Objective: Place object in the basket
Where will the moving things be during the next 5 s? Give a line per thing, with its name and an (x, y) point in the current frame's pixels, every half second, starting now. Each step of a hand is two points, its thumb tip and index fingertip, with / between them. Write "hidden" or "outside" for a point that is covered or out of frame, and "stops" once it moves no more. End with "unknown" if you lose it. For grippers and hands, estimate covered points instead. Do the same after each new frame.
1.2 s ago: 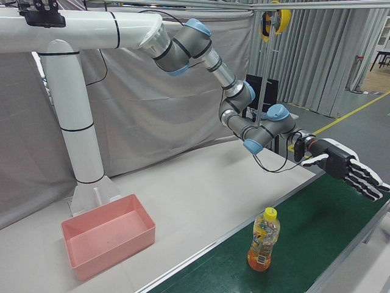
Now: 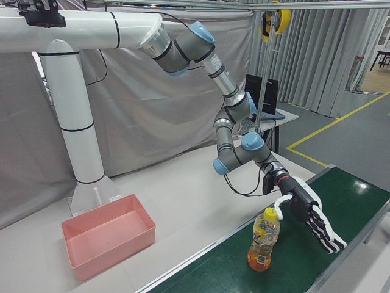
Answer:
orange drink bottle with yellow cap: (264, 240) (264, 240) (264, 240) (260, 237) (256, 234) (240, 225) (193, 207) (158, 209) (122, 210) (119, 212) (126, 213)
five-fingered robot hand: (281, 219)/(346, 246) (258, 218)/(332, 260) (236, 217)/(318, 274) (236, 222)/(293, 260) (237, 227)/(269, 246) (225, 226)/(236, 230) (178, 209)/(184, 217) (147, 205)/(148, 219) (117, 200)/(113, 220) (112, 196)/(108, 224) (114, 191)/(114, 228)

